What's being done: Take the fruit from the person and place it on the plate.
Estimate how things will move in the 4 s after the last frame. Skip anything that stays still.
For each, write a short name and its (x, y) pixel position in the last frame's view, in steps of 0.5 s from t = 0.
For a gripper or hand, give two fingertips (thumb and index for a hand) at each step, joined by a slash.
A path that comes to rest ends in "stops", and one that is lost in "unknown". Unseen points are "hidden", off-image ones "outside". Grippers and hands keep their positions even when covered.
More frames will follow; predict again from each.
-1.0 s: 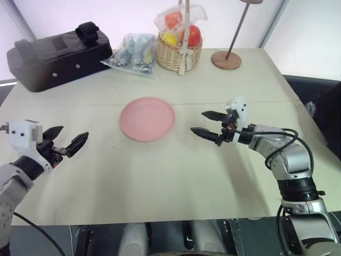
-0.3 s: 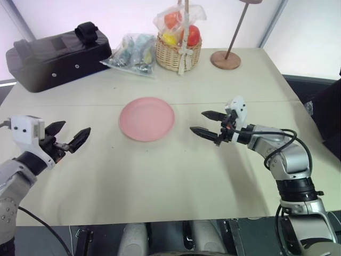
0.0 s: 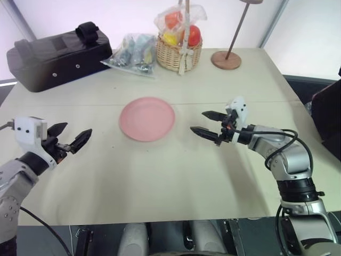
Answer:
orange: hidden (302, 78) (197, 78) (193, 82) (197, 83) (204, 85) (194, 91) (167, 100) (152, 107)
left gripper: (68, 123)/(92, 129) (68, 122)/(92, 127) (68, 121)/(92, 127) (83, 98)/(102, 112) (100, 99)/(115, 113) (103, 107)/(120, 119) (101, 112)/(118, 124) (97, 122)/(114, 133) (96, 126)/(115, 137)
right gripper: (202, 113)/(190, 127) (202, 112)/(190, 126) (202, 111)/(190, 126) (204, 114)/(191, 127) (220, 88)/(201, 101) (210, 81)/(192, 97) (197, 79)/(180, 92) (170, 89)/(155, 101) (154, 97)/(140, 108)
person's hand: outside (307, 73)/(286, 78) (201, 64)/(178, 75) (196, 67)/(176, 79) (200, 68)/(180, 82) (207, 70)/(185, 84) (227, 78)/(213, 88) (256, 85)/(254, 89) outside

